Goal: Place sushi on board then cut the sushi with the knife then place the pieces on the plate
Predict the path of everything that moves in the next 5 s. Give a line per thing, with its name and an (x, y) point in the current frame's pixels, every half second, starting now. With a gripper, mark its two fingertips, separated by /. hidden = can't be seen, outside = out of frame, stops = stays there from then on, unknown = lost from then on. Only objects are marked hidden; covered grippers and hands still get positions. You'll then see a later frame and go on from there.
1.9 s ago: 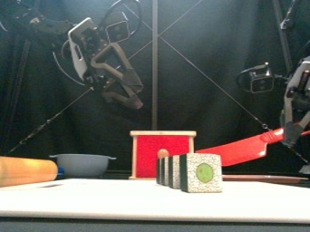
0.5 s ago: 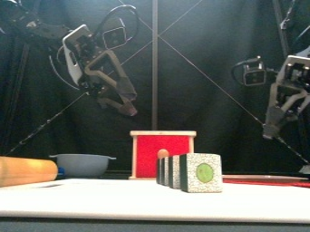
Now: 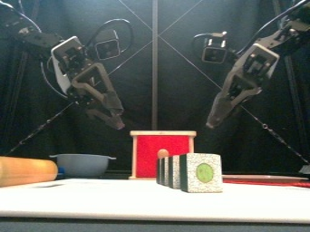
sushi piece with red centre: (171, 171) (171, 171) (171, 171) (171, 171) (171, 171) (171, 171) (176, 157) (197, 138) (210, 152) (223, 166) (221, 170)
left gripper: (121, 114)/(122, 127) (115, 119)/(117, 132) (112, 121)/(114, 134) (110, 123)/(112, 137) (107, 126)/(110, 139) (104, 129)/(108, 141) (104, 130)/(107, 142) (104, 130)/(107, 142) (104, 131)/(107, 143) (104, 133)/(106, 144) (103, 134)/(105, 145)
right gripper: (211, 127)/(208, 125) (187, 143)/(185, 142) (183, 150)/(180, 149) (179, 157)/(175, 156) (178, 161)/(173, 160) (177, 163)/(172, 161) (183, 150)/(179, 149) (203, 131)/(197, 130) (214, 146)/(211, 145) (226, 161)/(224, 160) (224, 161)/(221, 160)

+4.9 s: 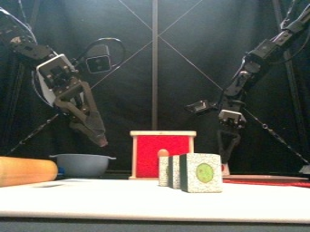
sushi piece with green centre: (173, 171) (173, 171) (173, 171) (173, 171) (173, 171) (173, 171) (173, 171) (173, 171) (173, 171) (173, 171) (185, 165)
left gripper: (103, 134)/(105, 145) (102, 134)/(105, 145) (103, 129)/(106, 141) (104, 127)/(106, 140) (104, 127)/(106, 140) (103, 129)/(105, 141) (101, 131)/(103, 143) (100, 131)/(103, 143) (99, 132)/(102, 144) (98, 134)/(101, 145) (98, 134)/(100, 146)
right gripper: (224, 164)/(221, 162) (223, 153)/(220, 151) (211, 121)/(208, 120) (186, 126)/(183, 125) (173, 146)/(171, 145) (171, 155)/(168, 154) (169, 156)/(167, 157) (168, 155)/(167, 157) (167, 155)/(166, 157) (169, 159)/(167, 159) (182, 156)/(180, 155)

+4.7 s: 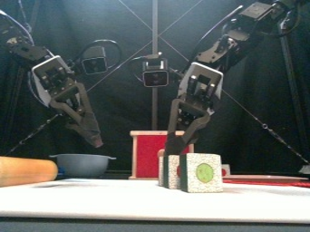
sushi piece with green centre: (173, 171) (192, 161) (211, 151) (230, 140) (244, 162) (246, 170) stops
right gripper: (170, 161)/(168, 161) (189, 153)/(187, 152) (208, 145)/(206, 144) (228, 137)/(225, 135) (241, 160)/(239, 158) (241, 164)/(238, 162) (223, 156)/(219, 155) (200, 147)/(196, 147) (184, 141)/(177, 144) (187, 151)/(175, 157) (188, 160)/(176, 162)

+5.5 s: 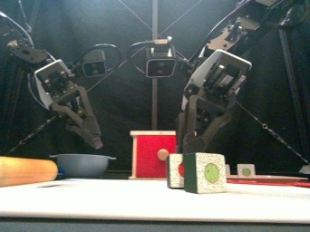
sushi piece with red centre: (184, 171) (214, 141) (245, 141) (268, 160) (272, 172) stops
sushi piece with green centre: (205, 173) (205, 173) (205, 173) (205, 173) (205, 173) (205, 173) (205, 173) (205, 173) (206, 162) (206, 148) (208, 132)
right gripper: (190, 164)/(180, 164) (217, 136)/(212, 135) (247, 138)/(245, 136) (269, 155)/(267, 154) (275, 162)/(270, 160) (251, 137)/(248, 136) (216, 125)/(213, 124) (214, 135)/(199, 144) (212, 135)/(196, 144) (210, 134)/(198, 138) (209, 126)/(204, 126)

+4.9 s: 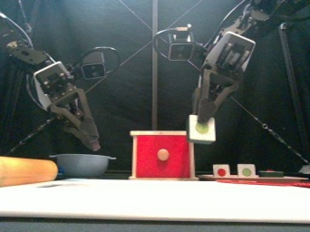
sushi piece with green centre: (201, 129) (234, 142) (250, 156) (258, 166) (257, 171) stops
left gripper: (96, 139)/(98, 150) (95, 140)/(97, 151) (95, 140)/(97, 151) (95, 140)/(97, 151) (96, 137)/(98, 148) (87, 104)/(90, 120) (42, 122)/(52, 131) (9, 137)/(20, 142) (0, 144)/(6, 149) stops
right gripper: (202, 123)/(197, 124) (234, 139)/(232, 138) (249, 153)/(247, 152) (258, 163)/(256, 161) (256, 156)/(252, 155) (230, 116)/(227, 114) (238, 134)/(235, 133) (261, 152)/(254, 152) (296, 160)/(282, 159) (308, 155)/(296, 153) (308, 150)/(302, 149)

